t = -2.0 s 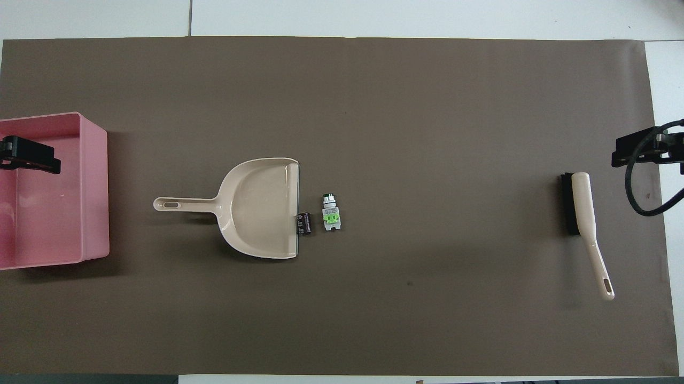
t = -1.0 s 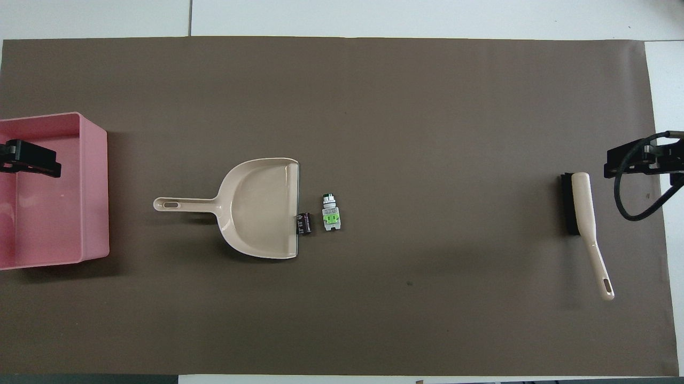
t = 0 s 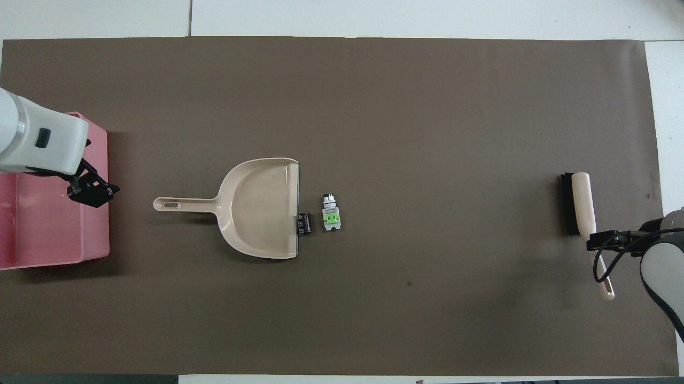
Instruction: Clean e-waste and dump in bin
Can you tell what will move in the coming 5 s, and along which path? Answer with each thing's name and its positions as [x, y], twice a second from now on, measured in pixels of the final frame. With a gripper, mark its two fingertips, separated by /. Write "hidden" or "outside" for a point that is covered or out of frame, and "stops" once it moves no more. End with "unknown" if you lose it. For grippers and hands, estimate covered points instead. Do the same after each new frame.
beige hand brush: [586, 227] [586, 227] [586, 227] [586, 227] [592, 222] [560, 213] [475, 218] [400, 231] [358, 230] [327, 240] [295, 245]
black capacitor: [305, 224] [305, 224] [305, 224] [305, 224] [315, 218] [316, 217] [316, 217] [316, 217] [315, 217] [306, 217] hidden
robot's left gripper: [109, 188]/[82, 146] [166, 215]/[157, 172] [188, 229]/[184, 191] [197, 232]/[193, 197] [197, 217]/[196, 204] [184, 213]/[183, 200] [188, 214]/[188, 200] [191, 216]/[191, 203] [197, 221]/[198, 207] [200, 222]/[201, 209] [205, 219]/[206, 206]
robot's right gripper: [634, 250]/[592, 244] [627, 264]/[588, 261] [616, 263]/[584, 261] [611, 263]/[587, 261] [602, 257]/[591, 256] [578, 245]/[567, 246] [490, 259]/[477, 261] [416, 269]/[404, 271] [368, 270]/[356, 271] [335, 281]/[324, 283] [293, 288]/[282, 290]

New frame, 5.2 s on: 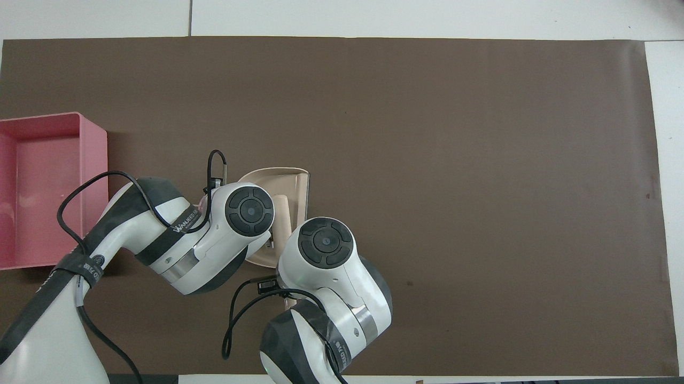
beige dustpan: [254, 215] [247, 212] [195, 196] [113, 183] [27, 182] [2, 184] [1, 174] [0, 166] hidden [60, 191] [169, 208]
beige hand brush: [283, 246] [337, 240] [457, 208] [549, 195] [578, 205] [575, 214] stops
black capacitor: hidden [242, 214] [190, 202] [110, 191] [35, 189] hidden hidden hidden hidden hidden hidden
green and white push-button switch: hidden [261, 226] [213, 213] [134, 202] [60, 202] hidden hidden [65, 213] [65, 211] [65, 211] hidden
robot's left gripper: [204, 218]/[206, 205] [199, 216]/[199, 203] [161, 202]/[161, 188] [44, 188]/[45, 172] outside outside outside outside outside outside [103, 207]/[105, 193]
robot's right gripper: [294, 289]/[282, 291] [347, 288]/[333, 289] [479, 244]/[464, 244] [579, 233]/[566, 233] [591, 239]/[580, 239] [589, 249]/[578, 250] [598, 245]/[572, 246] [639, 183]/[591, 185] outside/[631, 168] [680, 178]/[616, 174] [677, 182]/[613, 178]

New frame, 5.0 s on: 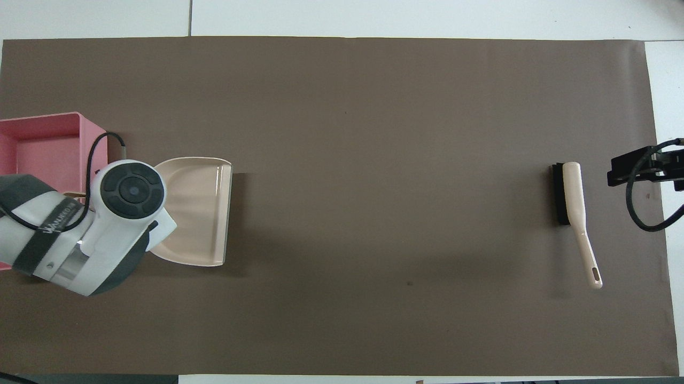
beige dustpan: [174, 209] [227, 225] [234, 226] stops
robot's left gripper: [108, 209]/[110, 194] [173, 219]/[176, 205] [182, 220]/[186, 204] [154, 240]/[139, 202] [122, 233]/[76, 220] [56, 182]/outside [20, 168]/outside [24, 165]/outside [51, 168]/outside [53, 176]/outside [60, 179]/[3, 175]

